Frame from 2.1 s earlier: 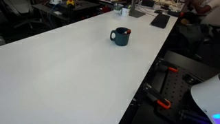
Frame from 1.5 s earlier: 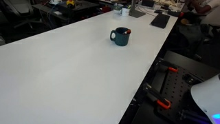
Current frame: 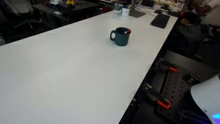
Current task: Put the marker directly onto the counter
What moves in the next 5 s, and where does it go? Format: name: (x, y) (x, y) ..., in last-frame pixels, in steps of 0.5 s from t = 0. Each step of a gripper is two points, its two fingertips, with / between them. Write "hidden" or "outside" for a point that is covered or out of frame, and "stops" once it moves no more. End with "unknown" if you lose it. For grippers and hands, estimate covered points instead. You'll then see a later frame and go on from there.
gripper: outside outside outside outside outside outside outside (127, 3)/(121, 4) (127, 4)/(121, 5) (127, 16)/(121, 18) (126, 16)/(121, 18)

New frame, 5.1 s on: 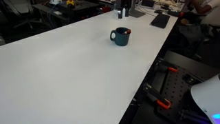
gripper: (126, 17)/(121, 18) (127, 18)/(121, 19) (128, 20)/(123, 22) (129, 21)/(123, 23) (129, 23)/(123, 25) (128, 26)/(123, 28) (128, 29)/(124, 31) (129, 30)/(125, 31) (128, 31)/(126, 32) (126, 31)/(126, 31) (128, 30)/(124, 32)

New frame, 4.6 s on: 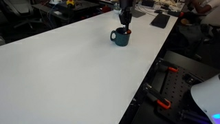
brown and white marker: (124, 36) (124, 36) (124, 36) (124, 36) (124, 36) (124, 36) (123, 37) (123, 35) (123, 33) (122, 25) (120, 17)
gripper: (127, 31)/(125, 31) (128, 30)/(124, 31) (129, 29)/(123, 31) (128, 30)/(123, 32) (127, 32)/(123, 33) (126, 33)/(123, 34) (125, 35)/(123, 36) (125, 35)/(124, 36) (124, 34)/(123, 35) (123, 24)/(122, 24) (122, 15)/(121, 16)

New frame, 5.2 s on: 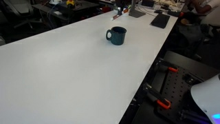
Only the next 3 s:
brown and white marker: (120, 15) (112, 15) (107, 18) (107, 25) (111, 36) (115, 45) (115, 47)
gripper: (121, 14)/(120, 15) (113, 15)/(113, 15) (108, 18)/(108, 18) (108, 25)/(108, 25) (113, 36)/(113, 36) (116, 46)/(116, 46) (115, 46)/(115, 46)

